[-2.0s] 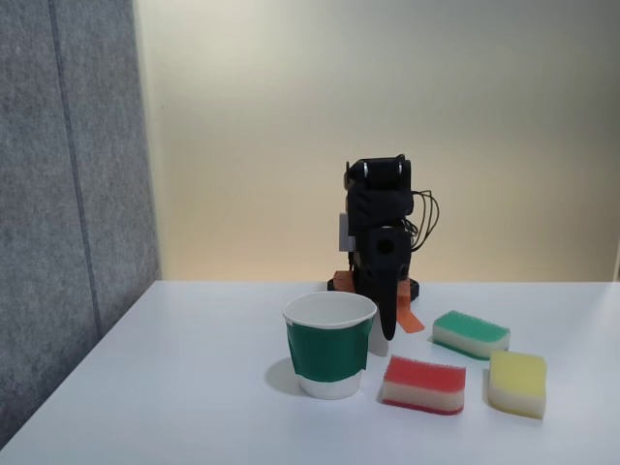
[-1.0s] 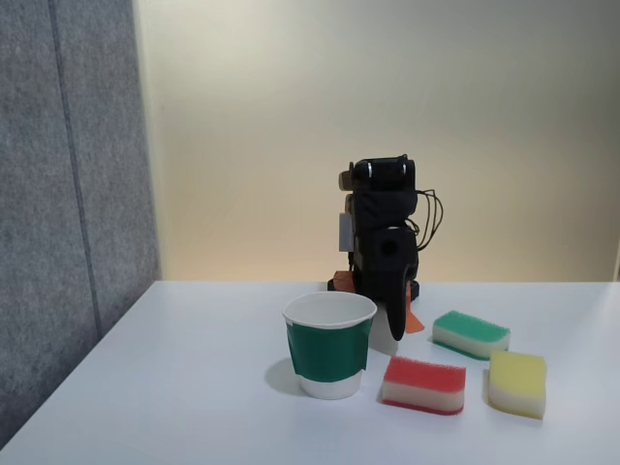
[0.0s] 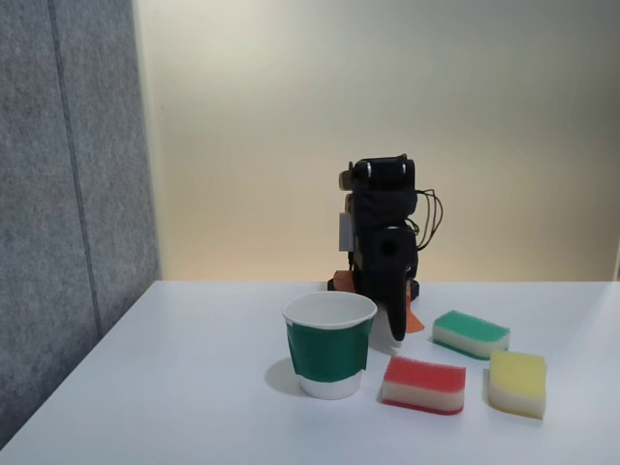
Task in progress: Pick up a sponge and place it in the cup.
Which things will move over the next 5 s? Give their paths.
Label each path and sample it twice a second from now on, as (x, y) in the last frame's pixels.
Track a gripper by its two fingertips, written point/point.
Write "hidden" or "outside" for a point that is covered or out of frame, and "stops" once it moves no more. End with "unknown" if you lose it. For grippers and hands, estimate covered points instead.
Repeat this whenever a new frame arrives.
red and white sponge: (424, 385) (424, 385) (424, 385) (424, 385) (424, 385) (424, 382) (441, 395) (456, 295) (409, 294) (363, 292) (336, 304)
black robot gripper: (399, 339)/(396, 334) (403, 328)/(400, 323) (407, 317)/(404, 311) (444, 337)/(415, 300) (440, 379)/(396, 325) (440, 408)/(394, 352) (441, 408)/(426, 387) (457, 308)/(443, 293) (409, 306)/(400, 291) (360, 305)/(356, 289) (338, 300)/(329, 280)

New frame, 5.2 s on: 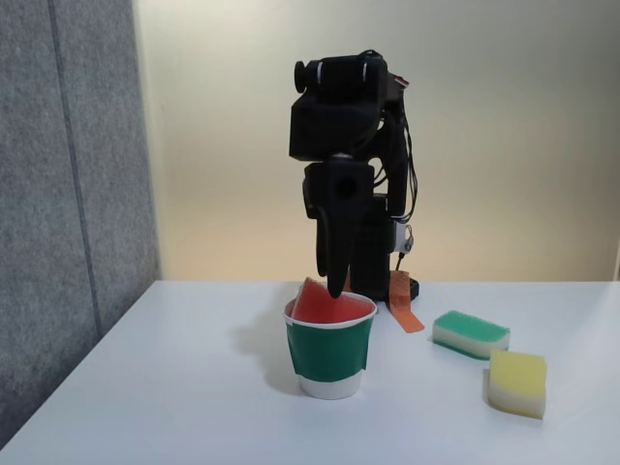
black robot gripper: (335, 296)/(323, 275) (360, 249)/(356, 240) (414, 270)/(408, 264) (419, 301)/(412, 296) (409, 319)/(404, 315) (395, 339)/(392, 334) stops

